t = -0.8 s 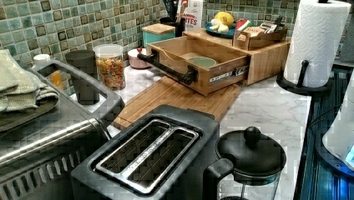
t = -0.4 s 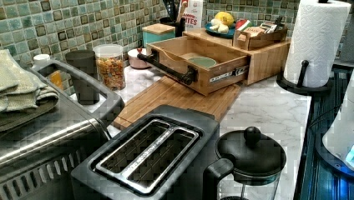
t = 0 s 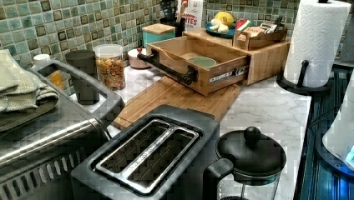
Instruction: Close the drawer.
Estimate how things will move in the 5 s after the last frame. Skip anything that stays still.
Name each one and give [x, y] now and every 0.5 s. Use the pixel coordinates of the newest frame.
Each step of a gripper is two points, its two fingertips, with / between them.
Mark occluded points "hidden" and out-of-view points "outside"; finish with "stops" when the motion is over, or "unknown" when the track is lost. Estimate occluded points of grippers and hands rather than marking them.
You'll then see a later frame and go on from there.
wooden drawer with black handle: [195, 64] [195, 64] [195, 64] [195, 64] [195, 64] [195, 64] [195, 64] [196, 63] [202, 62] [207, 60] [213, 59]
black robot gripper: [170, 16]/[172, 16] [163, 33]/[166, 33] [160, 52]/[163, 52] [153, 63]/[157, 63] [147, 64]/[150, 64] [148, 69]/[151, 69] [153, 77]/[157, 76] [159, 82]/[162, 82] [165, 78]/[169, 78] [172, 74]/[175, 74] [178, 70]/[181, 70]

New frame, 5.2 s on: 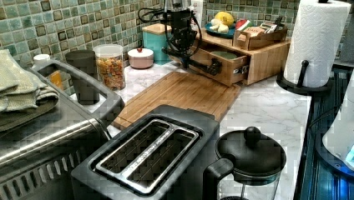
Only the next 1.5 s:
wooden drawer with black handle: [218, 57] [230, 54] [233, 52] [233, 52]
black robot gripper: [184, 68]/[188, 67] [198, 64]/[201, 63] [202, 62]/[205, 62] [202, 62]/[205, 62]

